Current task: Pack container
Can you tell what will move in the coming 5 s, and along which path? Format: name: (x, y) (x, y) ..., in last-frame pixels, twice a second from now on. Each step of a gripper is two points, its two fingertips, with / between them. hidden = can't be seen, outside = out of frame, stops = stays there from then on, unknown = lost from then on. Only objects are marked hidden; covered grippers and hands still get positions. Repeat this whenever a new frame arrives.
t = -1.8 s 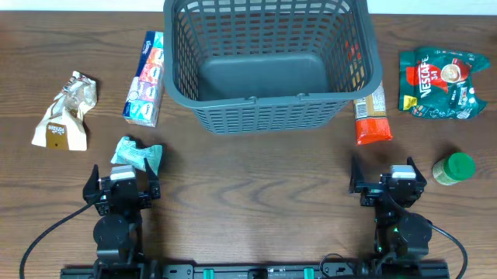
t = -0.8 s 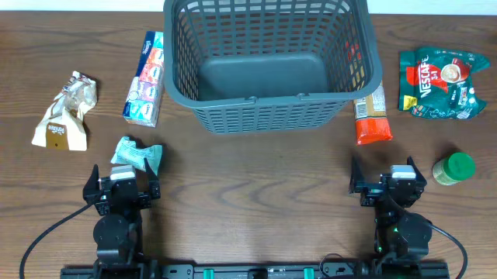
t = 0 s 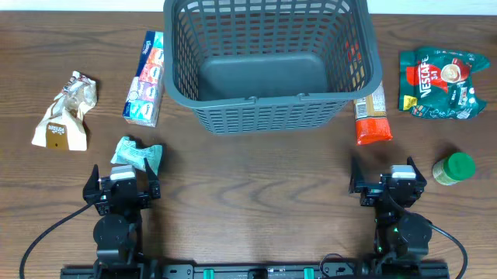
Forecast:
right gripper: (355, 157)/(410, 157) (355, 157)/(410, 157) (360, 153)/(415, 160) (405, 105)/(431, 89) (436, 68)/(438, 35) (415, 73)/(416, 44) (399, 77)/(402, 49) (381, 80)/(384, 54) (368, 80)/(389, 66) (360, 83)/(391, 76) (358, 88)/(389, 83)

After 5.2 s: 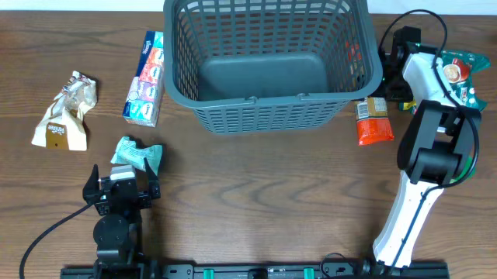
orange spaghetti packet: (369, 92) (375, 91) (380, 88) (403, 72) (440, 53) (401, 19) (322, 11) (270, 34) (275, 62) (274, 67) (267, 77)
right gripper: (357, 90)/(388, 85) (367, 89)/(385, 87) (372, 86)/(390, 85) (393, 72)/(412, 72) (428, 64)/(452, 66) (385, 34)/(414, 33) (313, 28)/(336, 11) (291, 57)/(300, 28) (294, 77)/(300, 53) (294, 81)/(298, 58) (287, 77)/(290, 51)

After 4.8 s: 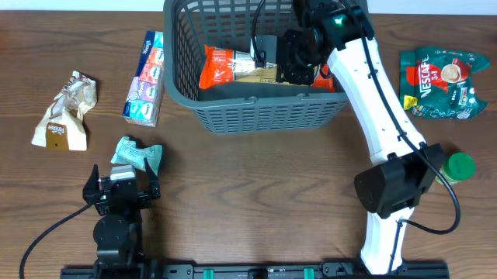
orange spaghetti packet: (267, 71) (267, 86) (267, 98) stops
right gripper: (290, 84)/(293, 62) (283, 67)/(285, 34) (302, 50)/(303, 9) (402, 38)/(409, 7) (426, 51)/(432, 20) (449, 64)/(456, 34) (465, 75)/(472, 46) (449, 80)/(455, 53) (433, 85)/(438, 60) (439, 86)/(445, 62) (437, 93)/(445, 68)

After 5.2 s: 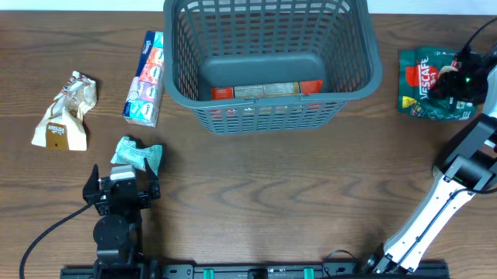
green Nescafe bag: (439, 84) (439, 82) (438, 74) (414, 53) (365, 38) (316, 22) (305, 39) (304, 59) (297, 72) stops
right gripper: (432, 96)/(441, 71) (435, 94)/(443, 77) (437, 85)/(445, 73) (417, 67)/(422, 53) (373, 53)/(374, 38) (329, 40)/(326, 23) (316, 50)/(312, 29) (313, 55)/(309, 21) (326, 51)/(324, 17) (396, 42)/(409, 9) (440, 62)/(463, 34)

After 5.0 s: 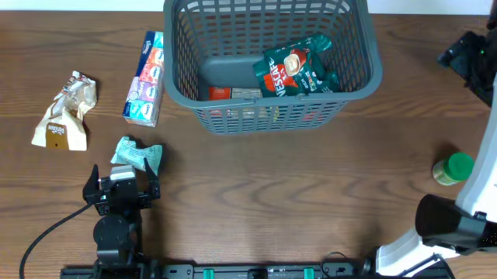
right gripper: (440, 62)/(463, 34) (466, 96)/(489, 78) (463, 126)/(486, 159) (443, 143)/(466, 185) (455, 147)/(472, 187) (454, 143)/(470, 185) (443, 140)/(462, 182) (435, 139)/(456, 181) (435, 144)/(453, 179) (435, 149)/(449, 177) (434, 126)/(450, 138)

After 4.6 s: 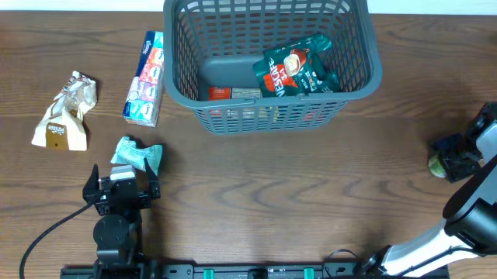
green-lidded jar: (447, 163) hidden hidden (415, 11) (361, 16) hidden hidden hidden (330, 53) stops
right gripper: (435, 150)/(449, 177) (434, 119)/(451, 128) (434, 88)/(453, 80) (409, 43)/(438, 30) (342, 24)/(374, 15) (309, 39)/(336, 36) (312, 51)/(338, 51) (316, 55)/(345, 56) (308, 43)/(348, 45) (363, 32)/(383, 11) (447, 37)/(471, 6)

